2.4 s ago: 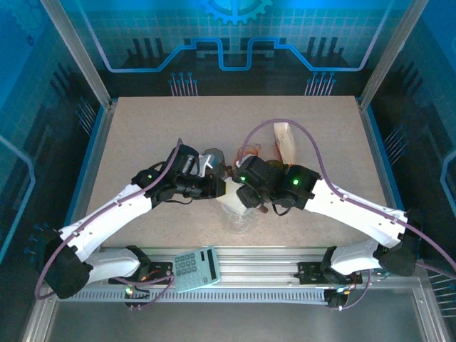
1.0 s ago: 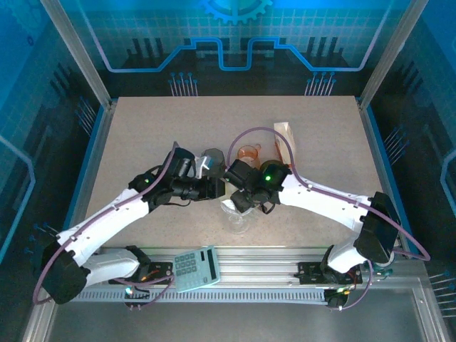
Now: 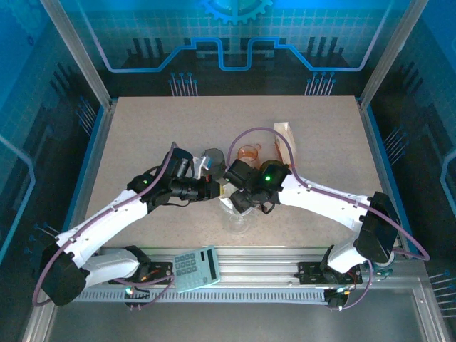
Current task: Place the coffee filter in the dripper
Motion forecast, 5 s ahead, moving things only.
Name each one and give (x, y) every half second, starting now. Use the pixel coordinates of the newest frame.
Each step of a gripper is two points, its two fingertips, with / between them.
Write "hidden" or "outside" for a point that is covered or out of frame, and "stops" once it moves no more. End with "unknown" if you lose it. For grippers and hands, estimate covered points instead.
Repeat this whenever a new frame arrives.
robot's left gripper: (222, 192)/(222, 192) (222, 192)/(223, 192) (224, 193)/(224, 193) (224, 193)/(224, 193) (224, 193)/(224, 193) (224, 193)/(224, 193) (221, 193)/(225, 192) (218, 192)/(228, 190) (215, 189)/(228, 187) (201, 186)/(220, 183) (193, 191)/(213, 186)
robot's right gripper: (240, 202)/(254, 191) (240, 201)/(258, 189) (237, 203)/(255, 190) (239, 204)/(256, 191) (238, 205)/(255, 192) (241, 201)/(259, 187) (247, 192)/(268, 179) (251, 193)/(272, 180) (256, 193)/(276, 181) (261, 213)/(278, 200) (253, 225)/(265, 212)

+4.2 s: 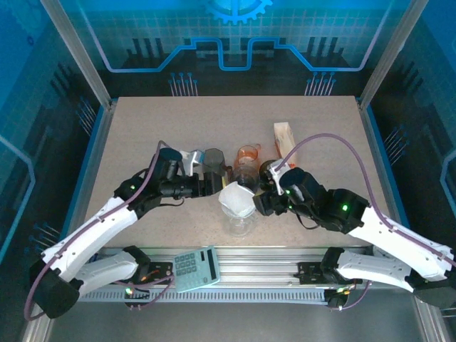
white paper coffee filter: (237, 199) (237, 199) (238, 199) (238, 199) (236, 198) (234, 196) (224, 188) (210, 179) (193, 169) (178, 160) (170, 156)
clear dripper: (238, 205) (238, 205) (238, 205) (238, 205) (237, 203) (235, 202) (224, 194) (211, 185) (194, 174) (180, 165) (172, 161)
clear glass carafe with wooden handle: (242, 219) (242, 219) (242, 219) (242, 219) (240, 218) (239, 216) (228, 209) (216, 200) (200, 189) (185, 179) (179, 175)
robot's left gripper: (211, 186)/(225, 184) (197, 189)/(216, 185) (187, 196)/(206, 187) (184, 198)/(201, 187) (184, 198)/(201, 187) (183, 198)/(199, 186) (178, 199)/(194, 187) (165, 196)/(183, 184) (154, 196)/(172, 183) (150, 197)/(168, 184) (147, 198)/(166, 184)
robot's right gripper: (258, 196)/(278, 184) (259, 222)/(272, 210) (256, 225)/(268, 213) (261, 231)/(273, 223) (253, 235)/(263, 229) (244, 230)/(253, 225) (237, 225)/(246, 220) (221, 215)/(230, 210) (206, 204)/(215, 199) (190, 194)/(200, 189) (181, 190)/(193, 185)

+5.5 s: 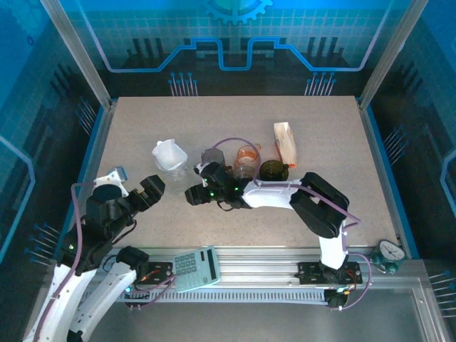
grey glass carafe with wooden handle: (215, 165) (215, 165) (215, 165) (215, 165) (215, 163) (216, 162) (216, 160) (219, 145) (237, 179) (246, 208) (245, 214)
robot's left gripper: (141, 190)/(161, 178) (154, 188)/(173, 178) (170, 191)/(187, 183) (170, 193)/(188, 185) (169, 193)/(187, 185) (168, 193)/(186, 185) (167, 194)/(185, 186) (167, 194)/(185, 186) (170, 192)/(187, 185) (174, 194)/(191, 186) (177, 194)/(193, 185)
robot's right gripper: (189, 194)/(203, 188) (209, 185)/(224, 178) (226, 178)/(239, 172) (221, 171)/(234, 163) (215, 155)/(225, 150) (221, 155)/(223, 154) (223, 149)/(223, 149) (224, 127)/(224, 127) (248, 167)/(249, 167) (256, 204)/(256, 203) (247, 209)/(253, 205)

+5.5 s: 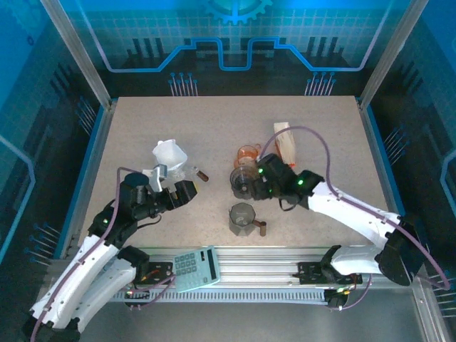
dark green dripper: hidden (273, 176) (272, 176) (276, 175) (282, 174) (254, 192) (244, 208) stops
robot's left gripper: (181, 195)/(197, 187) (161, 192)/(181, 184) (137, 195)/(159, 185) (132, 196)/(154, 184) (132, 195)/(154, 184) (140, 195)/(161, 184) (140, 195)/(162, 184) (141, 196)/(163, 185) (149, 194)/(169, 185) (153, 194)/(174, 186) (155, 194)/(175, 186)
robot's right gripper: (255, 188)/(271, 182) (277, 169)/(292, 170) (278, 175)/(287, 176) (285, 173)/(287, 174) (295, 173)/(297, 173) (262, 187)/(264, 187) (253, 202)/(254, 202) (249, 204)/(255, 202) (250, 189)/(267, 185) (273, 143)/(282, 142) (281, 135)/(288, 134)

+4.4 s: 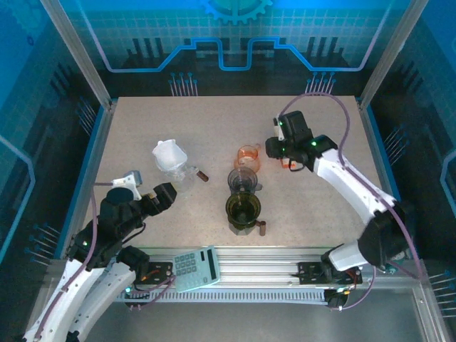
white paper coffee filter: (284, 142) (284, 142) (284, 142) (284, 142) (284, 142) (285, 142) (286, 143) (281, 154) (266, 182) (255, 200) (249, 202)
robot's left gripper: (153, 194)/(173, 186) (154, 194)/(175, 186) (155, 194)/(175, 186) (156, 194)/(176, 185) (156, 194)/(176, 185) (156, 194)/(177, 185) (162, 194)/(182, 187) (179, 194)/(198, 191) (191, 195)/(209, 193) (193, 196)/(211, 195) (195, 198)/(212, 197)
robot's right gripper: (270, 147)/(281, 146) (280, 134)/(287, 133) (283, 137)/(289, 136) (283, 135)/(287, 134) (285, 136)/(287, 136) (288, 134)/(288, 134) (294, 136)/(295, 136) (282, 156)/(282, 156) (271, 187)/(271, 187) (249, 192)/(249, 192) (234, 200)/(235, 200)

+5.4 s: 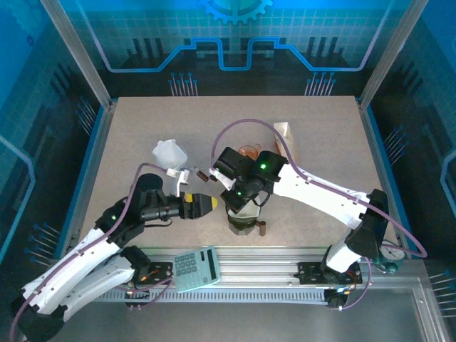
robot's left gripper: (205, 200)/(217, 202) (218, 217)/(228, 223) (219, 215)/(231, 220) (218, 212)/(231, 216) stops
robot's right gripper: (231, 202)/(231, 202) (228, 204)/(233, 200) (229, 204)/(233, 200) (228, 204)/(233, 201) (228, 202)/(242, 192) (242, 205)/(260, 192) (244, 202)/(258, 192) (245, 200)/(256, 192) (245, 197)/(255, 188) (246, 196)/(248, 194) (240, 200)/(256, 185)

